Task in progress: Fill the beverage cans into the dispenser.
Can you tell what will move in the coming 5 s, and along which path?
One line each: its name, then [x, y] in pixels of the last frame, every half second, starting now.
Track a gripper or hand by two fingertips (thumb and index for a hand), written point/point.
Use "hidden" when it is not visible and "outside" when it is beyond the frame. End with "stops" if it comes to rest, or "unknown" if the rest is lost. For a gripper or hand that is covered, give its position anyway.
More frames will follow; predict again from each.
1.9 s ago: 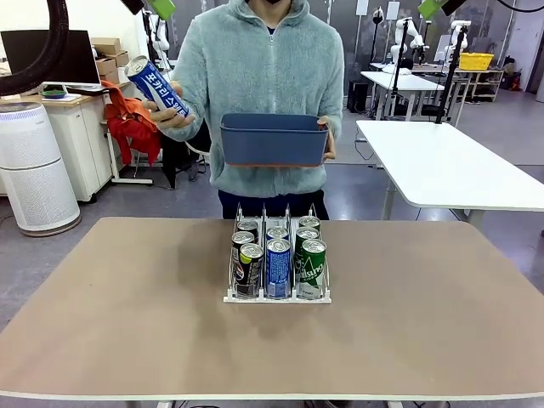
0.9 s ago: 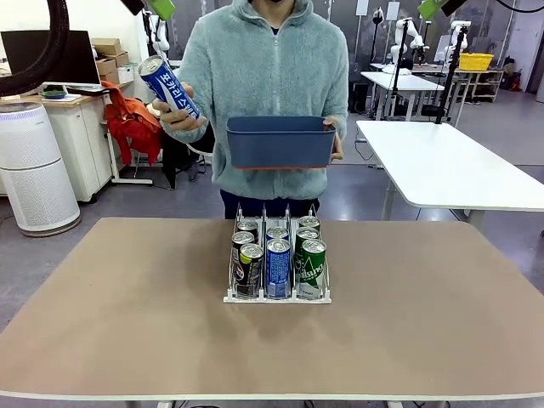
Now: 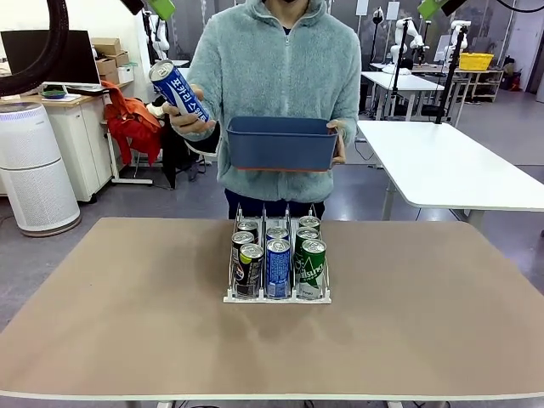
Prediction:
robot's left gripper: [169, 18]/[143, 14] [169, 21]/[144, 16] [168, 57]/[144, 45] [171, 77]/[147, 63] [175, 80]/[149, 66] [177, 84]/[152, 70] [183, 94]/[160, 80] [189, 97]/[165, 83] [188, 100]/[165, 87] [187, 104]/[164, 90] [182, 105]/[174, 100]

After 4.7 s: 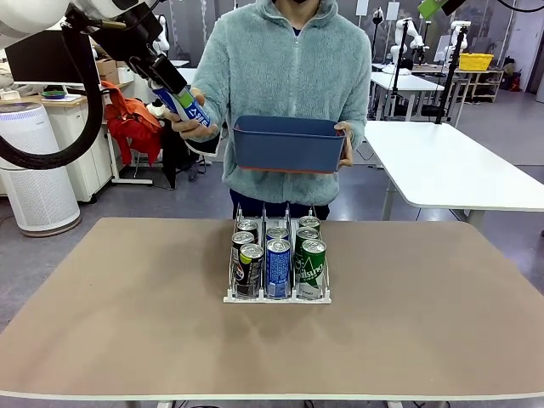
blue and white Pocari Sweat can: [180, 100] [180, 103] [179, 99] [179, 99] [179, 99] [179, 103] [179, 104] [179, 104] [184, 114] [202, 140] [214, 157]
blue plastic bin: [289, 145] [288, 144] [287, 144] [288, 144] [286, 143] [277, 142] [273, 146] [275, 142] [279, 141] [283, 139] [285, 139]
hand on the left: [195, 91]/[178, 118] [195, 93]/[179, 122] [193, 90]/[178, 118] [193, 88]/[179, 117] [193, 88]/[179, 117] [198, 78]/[151, 110] [179, 106]/[143, 129] [210, 118]/[203, 149] [227, 118]/[225, 150] [231, 115]/[229, 149] [234, 115]/[232, 148]
hand on the right: [335, 127]/[340, 162] [335, 126]/[339, 161] [333, 126]/[338, 161] [334, 126]/[339, 161] [332, 124]/[337, 160] [322, 123]/[328, 158] [317, 127]/[323, 161] [320, 122]/[326, 157] [326, 122]/[330, 156] [329, 121]/[333, 155] [330, 121]/[335, 154]
robot's left gripper: [186, 104]/[169, 94] [180, 105]/[170, 99] [181, 102]/[166, 94] [181, 101]/[166, 93] [181, 101]/[166, 93] [181, 102]/[166, 94] [181, 102]/[166, 94] [181, 102]/[166, 94] [185, 113]/[169, 104] [211, 145]/[196, 135] [227, 168]/[212, 158]

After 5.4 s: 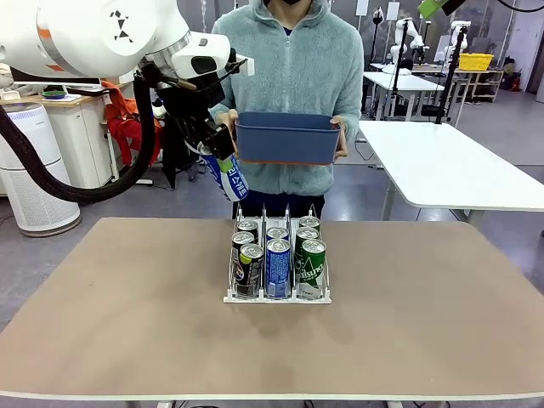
blue and white Pocari Sweat can: [224, 170] [242, 178] [270, 202] [278, 228] [282, 245] [283, 249] [281, 253] [280, 260] [278, 261] [273, 258] [272, 256]
robot's left gripper: [227, 168]/[212, 158] [245, 175]/[228, 165] [275, 199]/[257, 188] [288, 229]/[270, 217] [290, 247]/[273, 234] [290, 249]/[273, 236] [287, 253]/[269, 240] [287, 260]/[270, 248] [285, 260]/[268, 248] [280, 255]/[263, 243] [277, 256]/[260, 245]

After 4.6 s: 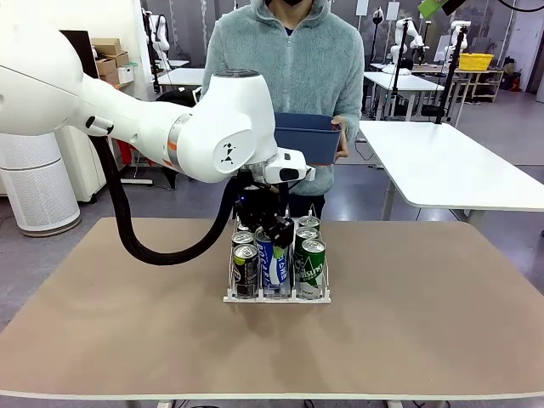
blue and white Pocari Sweat can: [272, 257] [271, 256] [273, 257] [276, 260] [277, 262] [275, 261] [275, 260] [276, 262] [278, 265] stops
robot's left gripper: [279, 254]/[262, 243] [278, 256]/[261, 245] [279, 258]/[262, 247] [286, 261]/[269, 250] [286, 262]/[269, 251] [283, 263]/[266, 250] [281, 261]/[265, 248] [284, 260]/[267, 247] [285, 267]/[269, 254] [292, 264]/[268, 244] [295, 249]/[267, 228]

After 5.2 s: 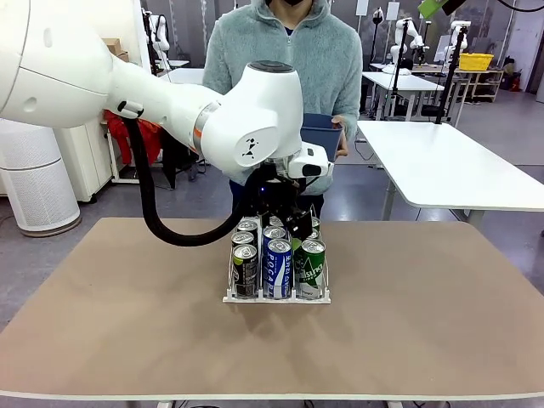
robot's left gripper: [296, 246]/[268, 225] [295, 252]/[268, 232] [292, 228]/[265, 210] [231, 173]/[209, 158] [186, 98]/[165, 87] [174, 66]/[152, 54] [175, 67]/[153, 55] [168, 20]/[150, 20] [159, 0]/[143, 1] stops

